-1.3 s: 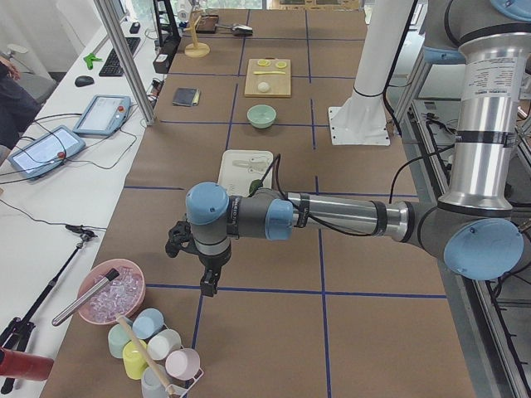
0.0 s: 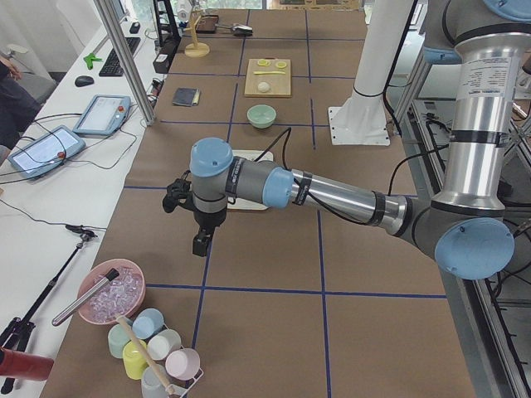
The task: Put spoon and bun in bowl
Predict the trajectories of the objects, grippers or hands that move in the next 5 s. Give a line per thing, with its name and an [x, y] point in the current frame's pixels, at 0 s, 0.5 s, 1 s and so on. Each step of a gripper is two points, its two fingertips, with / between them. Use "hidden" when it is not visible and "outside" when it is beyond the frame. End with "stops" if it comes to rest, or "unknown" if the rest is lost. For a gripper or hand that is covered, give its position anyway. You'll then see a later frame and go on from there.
robot's left gripper: [209, 225]/[220, 201] [234, 187]/[240, 166] [250, 164]/[254, 146] [252, 165]/[257, 151] [247, 170]/[253, 158] [242, 169]/[248, 157] stops
robot's right gripper: outside outside outside outside outside [249, 7]/[250, 1] [249, 12]/[250, 6] stops

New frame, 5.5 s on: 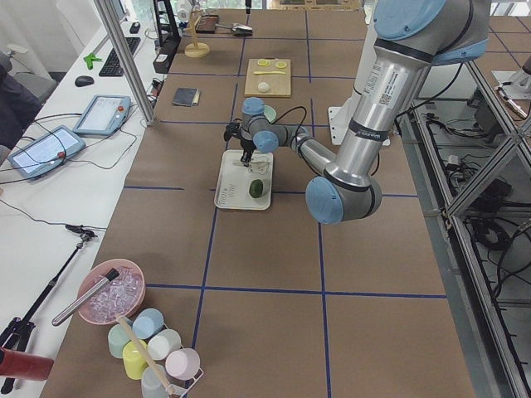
white spoon: [251, 164] [249, 155] [248, 146] [249, 127] [255, 112] [259, 108] [258, 114] [255, 117] stops
robot's left gripper: [246, 166]/[249, 162] [247, 162]/[248, 160] [244, 147]/[245, 144] [244, 122]/[244, 119] [251, 106]/[251, 103] [258, 110]/[258, 107] [258, 116]/[259, 113] [259, 115]/[260, 102] [244, 111]/[248, 97] [232, 118]/[238, 104] [227, 122]/[233, 108]
robot's right gripper: [250, 14]/[251, 8] [250, 14]/[251, 8] [251, 26]/[252, 19] [256, 55]/[258, 46] [262, 68]/[264, 58] [262, 68]/[264, 59] [262, 68]/[263, 59] [263, 69]/[264, 60] [267, 79]/[268, 69] [268, 86]/[268, 76] [264, 91]/[265, 80]

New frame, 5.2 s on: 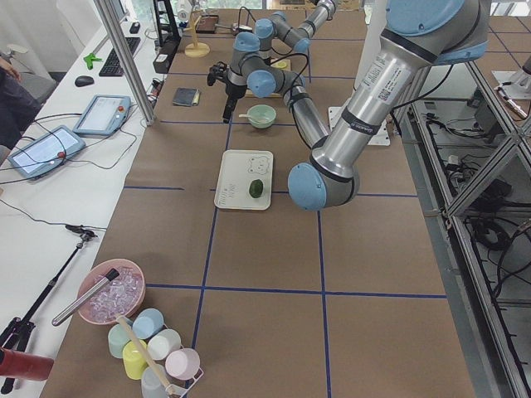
robot's left gripper: [226, 123]/[232, 108] [225, 122]/[231, 107] [216, 124]/[224, 110] [207, 146]/[219, 133] [199, 164]/[213, 152] [194, 170]/[210, 159] [194, 171]/[210, 160] [191, 178]/[207, 166] [183, 197]/[202, 182] [178, 243]/[198, 222] [198, 284]/[216, 257]
robot's right gripper: [264, 91]/[265, 81] [264, 87]/[264, 85] [264, 83]/[264, 82] [261, 83]/[261, 83] [260, 96]/[260, 95] [262, 106]/[262, 105] [261, 110]/[261, 105] [258, 96]/[258, 86] [256, 54]/[255, 45] [256, 19]/[253, 11] [260, 5]/outside

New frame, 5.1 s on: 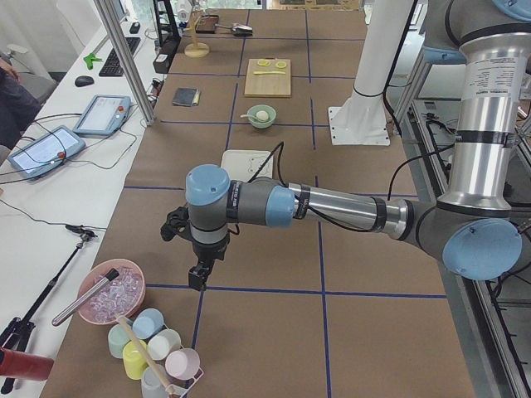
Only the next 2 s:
robot's left gripper: [201, 286]/[219, 259] [211, 300]/[225, 271] [212, 303]/[224, 273] [217, 302]/[227, 271] [218, 301]/[227, 270]

